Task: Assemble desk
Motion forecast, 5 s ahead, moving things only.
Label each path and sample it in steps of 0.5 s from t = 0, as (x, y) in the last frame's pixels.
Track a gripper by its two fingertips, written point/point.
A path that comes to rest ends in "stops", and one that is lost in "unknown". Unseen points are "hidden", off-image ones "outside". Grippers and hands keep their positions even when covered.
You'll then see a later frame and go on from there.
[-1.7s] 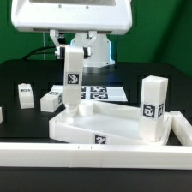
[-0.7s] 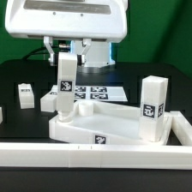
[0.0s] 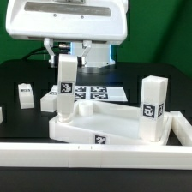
white desk leg: (67, 88) (66, 90) (66, 91) (66, 93) (66, 93) (66, 93) (66, 93) (67, 93) (68, 93) (69, 93) (65, 93)
white desk top: (110, 125) (109, 125) (107, 124) (106, 124) (106, 124) (106, 124) (106, 124) (106, 124) (108, 124) (109, 124) (109, 124)
white desk leg: (153, 109) (152, 108) (150, 108) (148, 107) (148, 107) (148, 107) (148, 107) (149, 107) (150, 107) stops
gripper: (58, 66)/(75, 67) (60, 72)/(76, 73) (59, 71)/(76, 73) (49, 70)/(85, 75) (43, 59)/(81, 62) (55, 66)/(91, 66) (55, 71)/(92, 67) (51, 76)/(88, 75) (51, 76)/(87, 76) (61, 76)/(77, 76) (56, 76)/(72, 76)

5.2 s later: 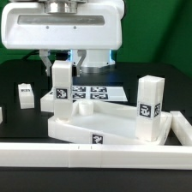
white desk leg: (150, 109) (154, 109) (158, 109) (158, 109) (158, 109) (158, 109) (158, 109) (158, 109) (157, 109) (158, 109) (160, 108)
gripper: (55, 76)/(71, 76) (55, 76)/(69, 77) (58, 77)/(68, 77) (64, 77)/(70, 78) (58, 78)/(77, 78) (49, 78)/(81, 78) (47, 81)/(83, 79) (49, 81)/(76, 80) (54, 80)/(71, 80) (57, 81)/(71, 81) (65, 81)/(74, 82)

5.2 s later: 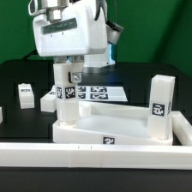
white desk leg: (66, 94) (66, 94) (66, 94) (66, 94) (66, 94) (67, 94) (67, 95) (76, 95) (81, 95) stops
white desk top: (113, 125) (112, 125) (112, 125) (112, 125) (112, 125) (112, 125) (112, 125) (120, 124) (124, 123) stops
white desk leg: (161, 108) (160, 108) (160, 108) (160, 108) (160, 108) (160, 108) (160, 108) (168, 102) (170, 99) stops
gripper: (65, 81)/(73, 82) (60, 81)/(80, 82) (54, 80)/(88, 80) (50, 81)/(87, 79) (51, 82)/(81, 80) (58, 81)/(74, 80) (58, 81)/(74, 81) (69, 81)/(82, 82) (76, 81)/(85, 83) (72, 81)/(91, 84) (67, 83)/(101, 83)

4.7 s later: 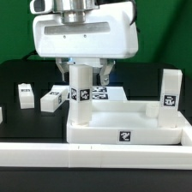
gripper: (71, 82)/(99, 84) (64, 83)/(100, 82) (63, 84)/(98, 80) (72, 83)/(88, 81) (72, 83)/(88, 82) (74, 82)/(89, 83) (77, 82)/(88, 84) (74, 82)/(92, 85) (68, 83)/(101, 85) (65, 85)/(102, 83) (65, 86)/(98, 82)

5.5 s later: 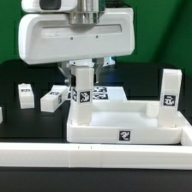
gripper: (74, 85)/(89, 83) (73, 85)/(89, 83) (73, 84)/(88, 85) (77, 83)/(88, 86) (74, 83)/(92, 87) (65, 84)/(99, 85) (64, 87)/(100, 84) (67, 87)/(96, 84) (74, 87)/(90, 85) (70, 86)/(86, 85) (69, 85)/(83, 86)

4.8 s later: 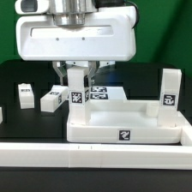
white desk leg: (79, 97) (80, 97) (81, 97) (81, 97) (81, 97) (81, 97) (81, 97) (79, 97) (72, 97) (66, 96) (65, 96)
white desk top: (124, 122) (124, 122) (124, 122) (124, 122) (124, 122) (124, 122) (124, 122) (123, 123) (117, 125) (111, 125) (111, 125)
white desk leg: (169, 99) (170, 99) (170, 99) (170, 99) (170, 99) (170, 99) (170, 99) (169, 100) (164, 104) (157, 109) (155, 109)
gripper: (69, 85)/(85, 86) (71, 84)/(82, 87) (73, 84)/(80, 87) (68, 83)/(90, 88) (63, 85)/(98, 85) (61, 87)/(98, 84) (71, 86)/(88, 84) (69, 86)/(86, 85) (66, 85)/(81, 86) (59, 83)/(71, 86) (55, 80)/(78, 85)

